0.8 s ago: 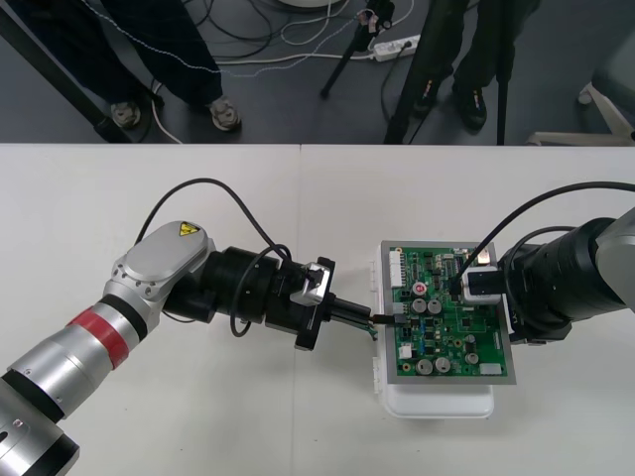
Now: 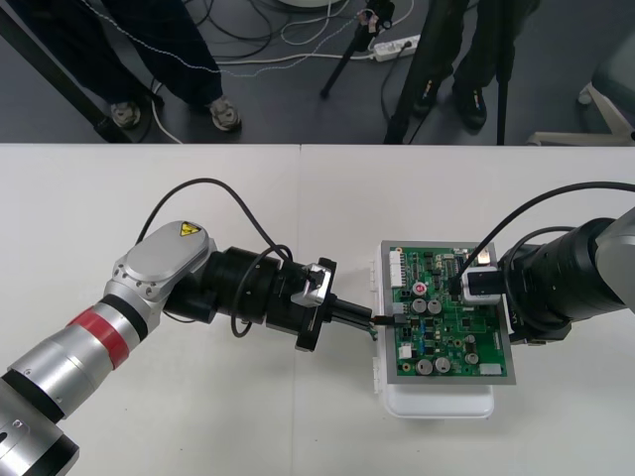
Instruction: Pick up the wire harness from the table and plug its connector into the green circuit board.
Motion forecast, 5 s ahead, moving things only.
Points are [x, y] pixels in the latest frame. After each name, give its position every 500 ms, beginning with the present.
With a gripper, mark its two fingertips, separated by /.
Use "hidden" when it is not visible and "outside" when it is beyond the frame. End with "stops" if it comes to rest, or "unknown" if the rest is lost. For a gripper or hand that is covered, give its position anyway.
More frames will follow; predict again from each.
robot's left gripper: [363, 327]/[363, 325] [363, 327]/[363, 326] [363, 325]/[363, 324] [364, 324]/[364, 323] [365, 322]/[365, 320] [368, 326]/[368, 325] [369, 327]/[369, 325] [373, 326]/[373, 325] [373, 326]/[373, 325] [373, 327]/[373, 325] [354, 350]/[364, 293]
robot's right gripper: [504, 331]/[494, 270] [504, 331]/[494, 270] [504, 331]/[494, 270] [504, 331]/[494, 270] [504, 331]/[494, 270] [504, 331]/[494, 270] [504, 331]/[494, 271] [504, 331]/[495, 271] [505, 332]/[495, 271] [505, 330]/[496, 269] [528, 324]/[520, 262]

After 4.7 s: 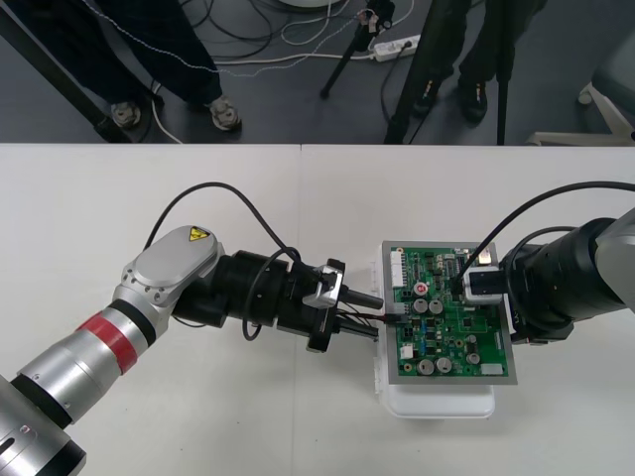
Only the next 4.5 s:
robot's left gripper: [371, 337]/[375, 314] [337, 350]/[347, 287] [275, 332]/[284, 271] [197, 347]/[215, 280] [154, 366]/[177, 292] [117, 381]/[142, 297] [107, 378]/[135, 293] stops
robot's right gripper: [507, 330]/[498, 270] [551, 316]/[547, 253] [592, 312]/[584, 241] [596, 316]/[591, 236] [623, 303]/[618, 217] outside/[633, 245] outside/[613, 247] [626, 347]/[604, 258] [618, 357]/[593, 267] [618, 357]/[593, 268]

